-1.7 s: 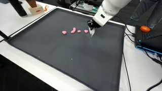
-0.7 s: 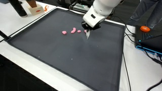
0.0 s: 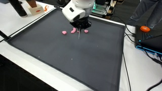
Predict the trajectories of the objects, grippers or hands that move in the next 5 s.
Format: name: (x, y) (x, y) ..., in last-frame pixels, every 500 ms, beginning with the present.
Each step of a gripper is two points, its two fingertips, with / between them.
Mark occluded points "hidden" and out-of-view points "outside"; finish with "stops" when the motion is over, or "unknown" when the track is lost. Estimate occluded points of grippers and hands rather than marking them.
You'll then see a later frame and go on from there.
white scraper blade with markers: (79, 33) (70, 31) (63, 28) (57, 25) (56, 25) (57, 25) (58, 26) (60, 27) (62, 26) (64, 22) (67, 18)
gripper: (79, 31)/(80, 31) (70, 29)/(71, 29) (61, 27)/(62, 27) (57, 25)/(57, 25) (56, 25)/(57, 25) (57, 25)/(58, 25) (59, 26)/(59, 26) (60, 28)/(61, 28) (61, 27)/(61, 27) (61, 23)/(62, 22) (66, 17)/(66, 17)

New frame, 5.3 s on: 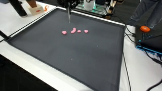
white scraper blade with markers: (69, 15) (70, 14) (68, 17) (65, 21) (64, 26) (64, 28) (64, 29) (64, 30) (64, 32) (64, 34) (63, 35)
gripper: (69, 14)/(69, 14) (70, 13)/(70, 13) (69, 15)/(69, 15) (63, 21)/(64, 21) (64, 26)/(64, 26) (63, 28)/(64, 28) (64, 28)/(64, 28) (64, 29)/(64, 29) (64, 31)/(65, 31) (64, 33)/(64, 33) (63, 34)/(64, 34)

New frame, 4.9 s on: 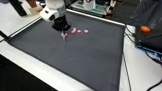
white scraper blade with markers: (64, 35) (63, 34) (62, 32) (62, 29) (62, 27) (62, 29) (65, 33) (68, 34) (71, 31) (77, 28) (81, 27)
pink dough lump: (64, 35) (64, 34) (63, 34) (63, 32) (62, 31) (63, 31) (64, 33) (66, 34) stops
gripper: (63, 34)/(64, 34) (63, 34)/(63, 34) (62, 31)/(63, 31) (61, 29)/(62, 29) (62, 26)/(63, 26) (62, 28)/(62, 28) (64, 32)/(65, 32) (67, 34)/(68, 34) (70, 30)/(71, 30) (77, 27)/(77, 27) (82, 26)/(83, 26)

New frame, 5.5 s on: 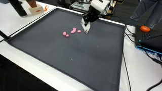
white scraper blade with markers: (86, 26) (86, 26) (86, 27) (86, 28) (83, 29) (77, 29) (70, 27) (63, 25) (59, 25) (58, 25) (61, 25)
gripper: (85, 26)/(85, 26) (86, 27)/(86, 27) (86, 27)/(86, 27) (86, 28)/(86, 28) (82, 28)/(83, 28) (75, 27)/(76, 27) (66, 26)/(67, 26) (61, 25)/(61, 25) (58, 25)/(58, 25) (58, 26)/(58, 26) (59, 26)/(59, 26)

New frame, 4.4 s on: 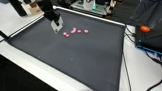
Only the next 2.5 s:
white scraper blade with markers: (58, 25) (60, 25) (63, 25) (66, 26) (69, 26) (72, 22)
gripper: (58, 25)/(58, 25) (59, 26)/(59, 26) (62, 26)/(62, 26) (65, 25)/(66, 25) (69, 25)/(69, 25) (72, 21)/(72, 21)

